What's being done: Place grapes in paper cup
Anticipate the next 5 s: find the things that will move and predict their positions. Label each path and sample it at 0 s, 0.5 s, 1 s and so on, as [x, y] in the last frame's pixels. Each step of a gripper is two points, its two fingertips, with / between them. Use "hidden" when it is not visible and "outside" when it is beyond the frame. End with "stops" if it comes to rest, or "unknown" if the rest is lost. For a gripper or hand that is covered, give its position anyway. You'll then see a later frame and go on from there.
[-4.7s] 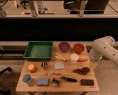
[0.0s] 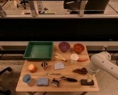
robot's right gripper: [89, 80]/[84, 66] [87, 80]/[83, 67] [87, 77]/[82, 63] [85, 76]/[81, 63] [85, 77]/[81, 65] [84, 77]/[80, 66] [83, 77]/[80, 68] [83, 77]/[79, 65] [84, 77]/[79, 65] [85, 75]/[81, 63] [85, 74]/[82, 67]

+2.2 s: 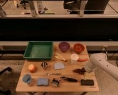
bunch of dark red grapes: [82, 71] [82, 71] [82, 71] [82, 71] [82, 71] [82, 71] [82, 72] [82, 71] [82, 69] [82, 67] [82, 65]
robot's right gripper: [85, 78]/[81, 66] [84, 77]/[80, 67] [84, 78]/[80, 67] [83, 77]/[78, 65] [84, 76]/[80, 64] [86, 74]/[82, 64] [83, 74]/[81, 67] [84, 71]/[83, 69] [85, 69]/[85, 68] [85, 67]/[85, 66] [85, 64]/[84, 63]

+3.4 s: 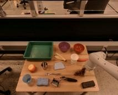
bunch of dark red grapes: [82, 72] [82, 70] [82, 68] [82, 66] [81, 64] [81, 62] [81, 60] [81, 58] [80, 56] [80, 55] [80, 54]
robot's right gripper: [84, 72]/[83, 69] [85, 69]/[84, 68] [85, 67]/[85, 67] [85, 64]/[85, 64] [84, 61]/[84, 61] [83, 59]/[83, 58] [83, 56]/[82, 56] [82, 55]/[81, 54] [82, 54]/[81, 52] [81, 54]/[80, 51] [82, 56]/[79, 50]

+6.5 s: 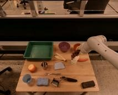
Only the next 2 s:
robot's right gripper: [77, 52]/[77, 51] [78, 50]/[78, 49] [81, 49]/[81, 48] [78, 49]/[78, 49] [76, 52]/[76, 51]

